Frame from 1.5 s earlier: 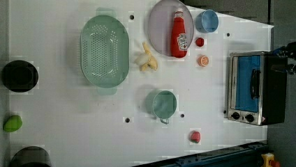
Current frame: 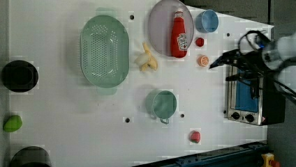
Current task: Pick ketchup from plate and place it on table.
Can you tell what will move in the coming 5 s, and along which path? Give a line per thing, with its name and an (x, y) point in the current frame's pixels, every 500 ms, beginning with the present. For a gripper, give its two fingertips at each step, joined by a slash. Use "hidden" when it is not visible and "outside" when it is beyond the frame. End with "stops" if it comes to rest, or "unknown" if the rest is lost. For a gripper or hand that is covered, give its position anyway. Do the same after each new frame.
red ketchup bottle: (179, 35) (179, 35) (179, 35) (179, 35) (180, 35) (180, 33) (182, 32) (209, 29) (256, 33) (249, 65) (223, 81)
black robot gripper: (210, 67)/(226, 79) (200, 50)/(216, 57) (190, 36)/(206, 40) (172, 39)/(188, 41) (168, 40)/(186, 40) (169, 36)/(185, 37) (172, 34)/(188, 35) (197, 31)/(213, 32) (242, 33)/(257, 34) (236, 65)/(251, 67) (211, 82)/(227, 83)

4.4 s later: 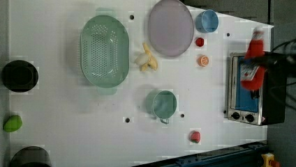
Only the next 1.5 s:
red ketchup bottle: (254, 62) (228, 78) (205, 91) (192, 94)
black robot gripper: (240, 62)/(255, 64) (216, 79)/(231, 80) (197, 90)/(212, 93) (195, 86)/(209, 92)

